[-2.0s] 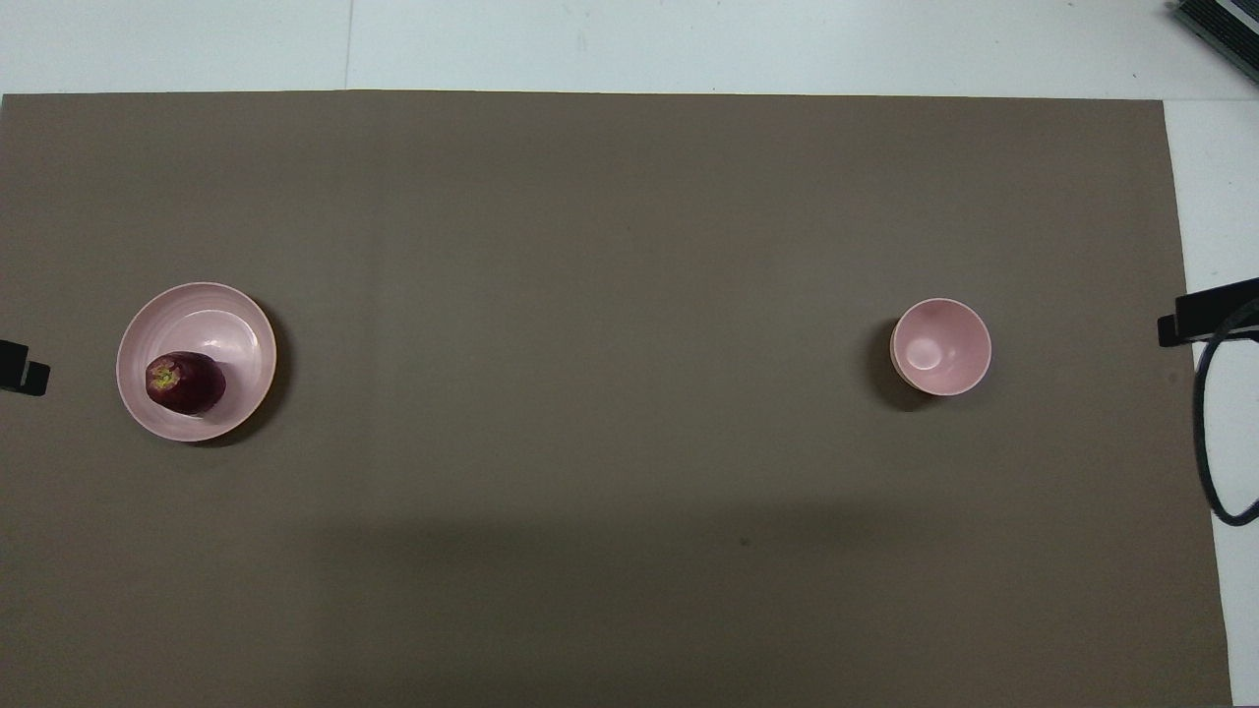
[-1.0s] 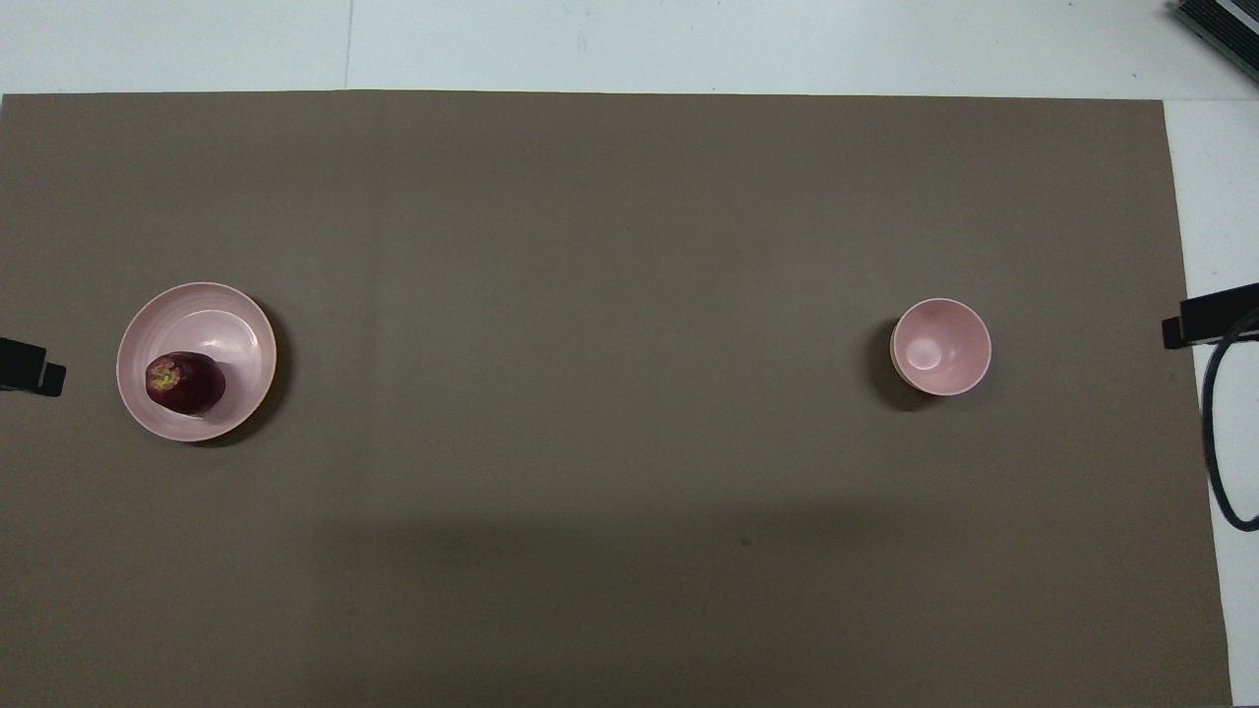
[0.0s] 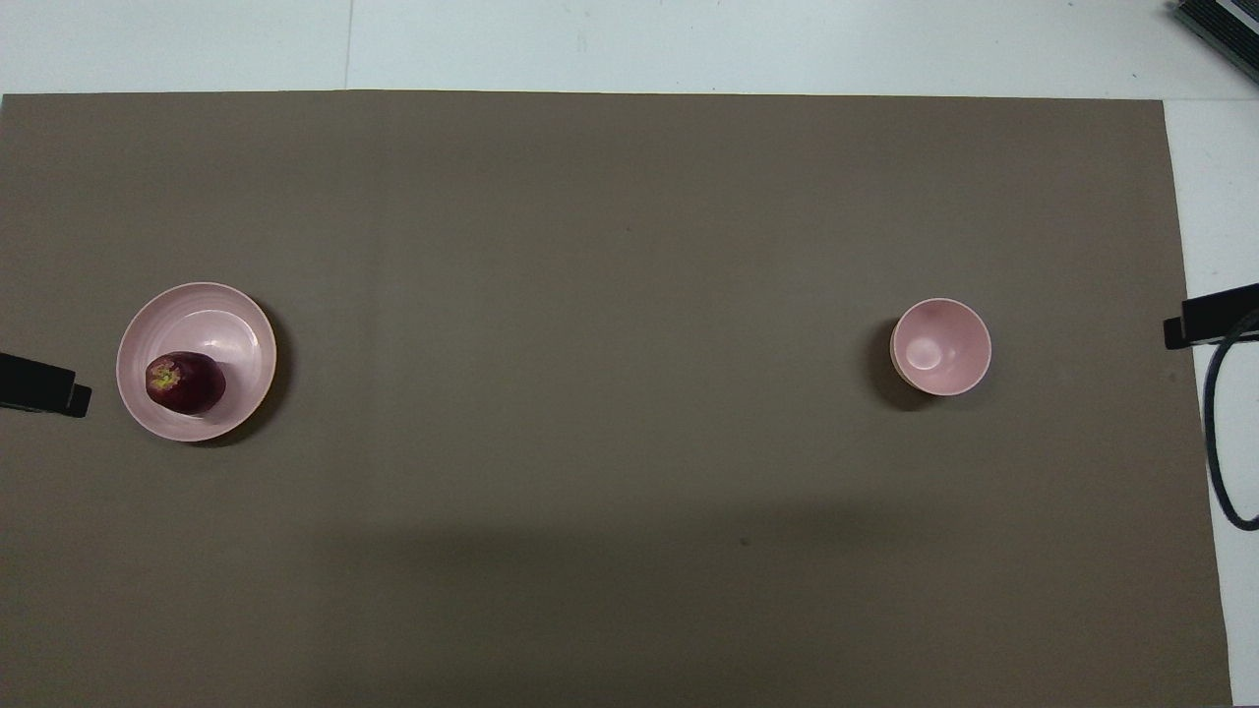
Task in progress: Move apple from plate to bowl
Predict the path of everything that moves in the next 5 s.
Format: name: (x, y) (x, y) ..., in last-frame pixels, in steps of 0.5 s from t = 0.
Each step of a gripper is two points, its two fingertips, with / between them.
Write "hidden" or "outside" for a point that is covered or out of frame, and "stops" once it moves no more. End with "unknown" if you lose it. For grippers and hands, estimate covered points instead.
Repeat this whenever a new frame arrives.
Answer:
dark red apple: (185, 382) (185, 382) (185, 382) (185, 382) (185, 382) (186, 378) (189, 361) (236, 364) (405, 377) (474, 376) (540, 363)
robot's left gripper: (67, 399)/outside (106, 407)/outside (175, 392)/(81, 389) (191, 377)/(108, 374) (205, 380)/(129, 379) (190, 380)/(139, 380) (192, 361)/(140, 360) (282, 370)/(233, 372) (400, 373)/(360, 384) (493, 372)/(459, 391) (567, 335)/(532, 358)
robot's right gripper: outside/(1176, 335) outside/(1176, 335) outside/(1176, 335) outside/(1176, 335) outside/(1176, 335) outside/(1176, 335) outside/(1174, 336) (1088, 336)/(986, 310) (956, 355)/(878, 294) (805, 352)/(753, 265) (683, 383)/(647, 289)

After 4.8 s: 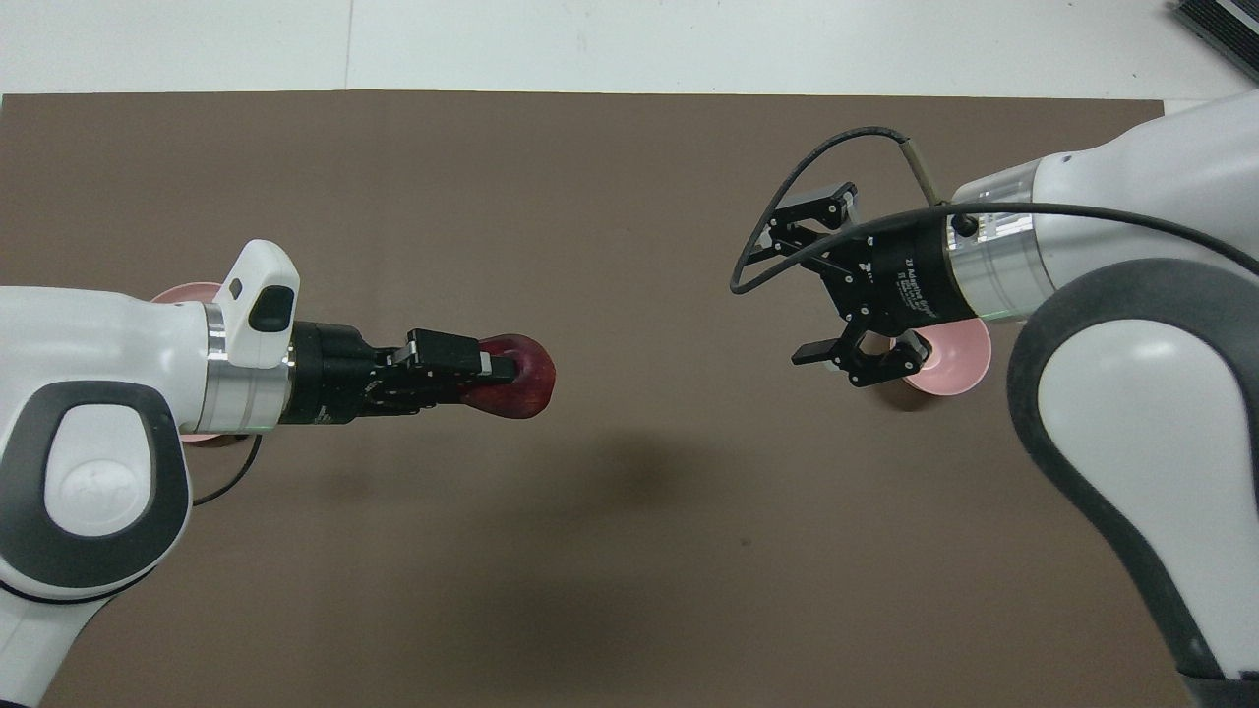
dark red apple: (511, 376) (581, 345) (613, 344) (619, 343) (618, 342) (624, 341) (754, 334) (841, 326) (913, 335) (945, 342) (942, 344)
robot's left gripper: (537, 348)/(502, 370) (593, 330)/(557, 352) (614, 343)/(576, 365) (619, 343)/(581, 366) (617, 339)/(579, 363) (611, 327)/(557, 360) (550, 347)/(482, 367) (430, 375)/(348, 378) (345, 354)/(254, 353) (235, 289)/(129, 286) (100, 313)/outside
robot's right gripper: (740, 362)/(701, 269) (659, 397)/(624, 304) (653, 381)/(623, 287) (640, 387)/(609, 293) (634, 380)/(607, 303) (645, 375)/(615, 301) (786, 350)/(736, 297) (904, 307)/(841, 298) (956, 313)/(897, 314) (972, 326)/(916, 330) (968, 329)/(912, 333)

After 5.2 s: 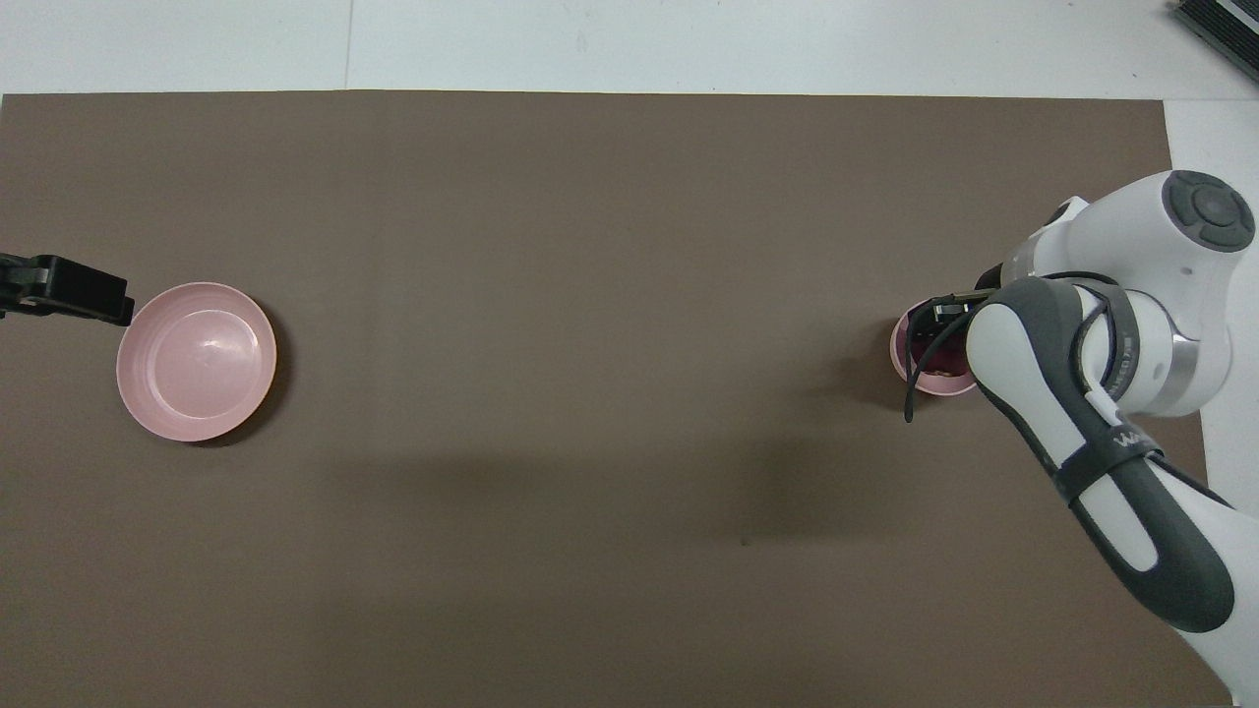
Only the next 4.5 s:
robot's left gripper: (92, 317)/outside (84, 336)/outside (81, 337)/outside (71, 346)/outside (65, 347)/outside stops
robot's right gripper: (966, 329)/(911, 333) (961, 334)/(907, 338) (959, 341)/(905, 344) (961, 341)/(904, 344) (968, 338)/(902, 342) (1013, 298)/(939, 307) (1126, 291)/(1033, 303) (1255, 318)/(1141, 330) outside/(1196, 360) outside/(1186, 361)

